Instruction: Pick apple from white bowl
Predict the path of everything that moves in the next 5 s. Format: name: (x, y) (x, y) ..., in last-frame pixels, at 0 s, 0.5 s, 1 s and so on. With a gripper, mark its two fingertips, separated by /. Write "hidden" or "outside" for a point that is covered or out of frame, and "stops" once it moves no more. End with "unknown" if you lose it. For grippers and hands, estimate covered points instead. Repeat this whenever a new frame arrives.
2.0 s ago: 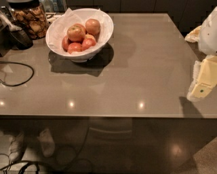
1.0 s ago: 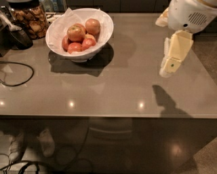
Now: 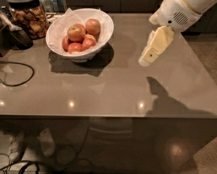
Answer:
robot gripper with cream fingers: (143, 64)/(150, 20) (135, 57)/(143, 16) (119, 47)/(130, 11) (103, 39)/(118, 8) (97, 38)/(112, 10) (85, 33)/(101, 8) (81, 32)/(98, 8) (73, 31)/(90, 8) (64, 30)/(80, 10) (61, 31)/(75, 13) (62, 35)/(75, 18)

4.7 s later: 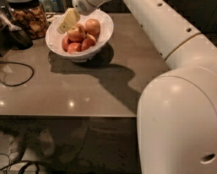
red-yellow apple: (76, 34) (76, 34) (76, 34) (76, 34) (76, 33) (75, 33) (74, 34) (73, 33) (71, 33) (68, 27) (66, 22)
robot gripper with cream fingers: (60, 32)/(74, 14) (63, 36)/(75, 20) (65, 40)/(76, 24) (67, 43)/(77, 27) (69, 43)/(77, 28) (70, 41)/(76, 29) (69, 40)/(74, 30) (68, 40)/(73, 30) (66, 40)/(72, 29) (63, 33)/(68, 24) (61, 28)/(67, 20)

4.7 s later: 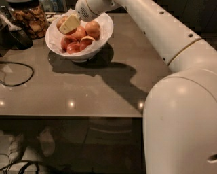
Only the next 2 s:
red-yellow apple: (66, 25) (66, 21) (66, 17) (65, 12) (64, 6)
robot gripper with cream fingers: (61, 32)/(67, 22) (61, 27)/(67, 18) (61, 22)/(66, 14) (60, 17)/(65, 9) (58, 11)/(63, 3)

